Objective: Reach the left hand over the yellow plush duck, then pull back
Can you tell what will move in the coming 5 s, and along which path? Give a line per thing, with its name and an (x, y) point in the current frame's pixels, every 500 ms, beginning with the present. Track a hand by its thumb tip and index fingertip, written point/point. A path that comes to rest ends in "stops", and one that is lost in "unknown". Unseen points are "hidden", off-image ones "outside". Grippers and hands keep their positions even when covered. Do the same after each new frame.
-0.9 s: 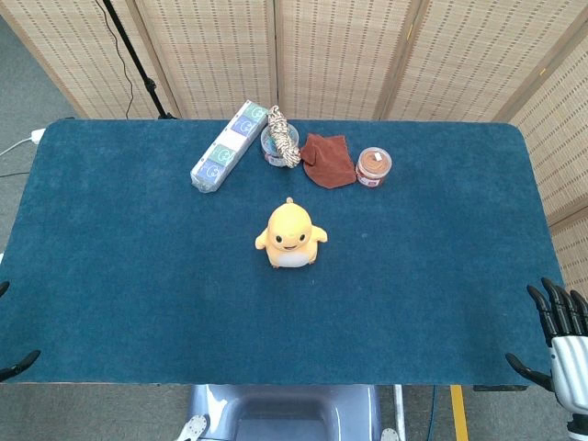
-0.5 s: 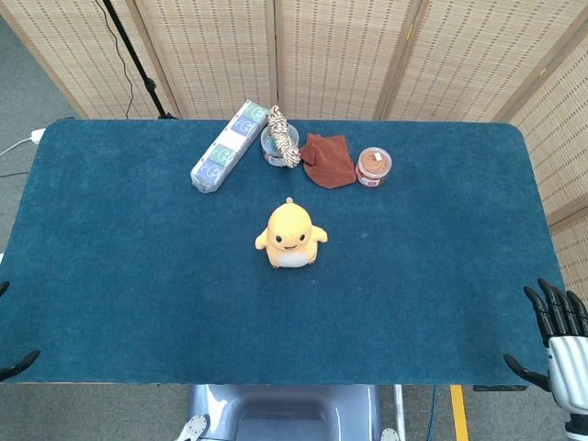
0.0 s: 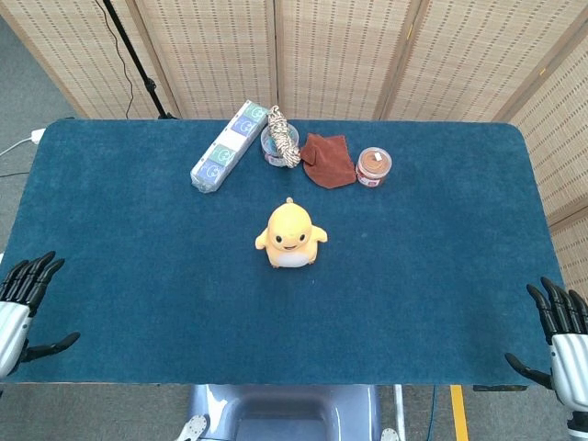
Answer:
left robot hand: (79, 334)/(63, 261) (164, 275)/(160, 196) (268, 249)/(272, 175) (308, 239)/(311, 174) (331, 246)/(336, 184) (338, 250)/(345, 189) (337, 253)/(342, 193) (334, 255)/(340, 197) (339, 248)/(346, 181) (267, 241)/(271, 169) (194, 237)/(195, 164)
right robot hand: (506, 355)/(528, 286) (510, 352)/(535, 283) (514, 347)/(540, 279) (523, 342)/(552, 274) (527, 341)/(558, 273) (532, 341)/(564, 273) (530, 342)/(561, 273) (530, 342)/(562, 273) (528, 342)/(560, 274) (525, 344)/(555, 274) (522, 345)/(551, 275)

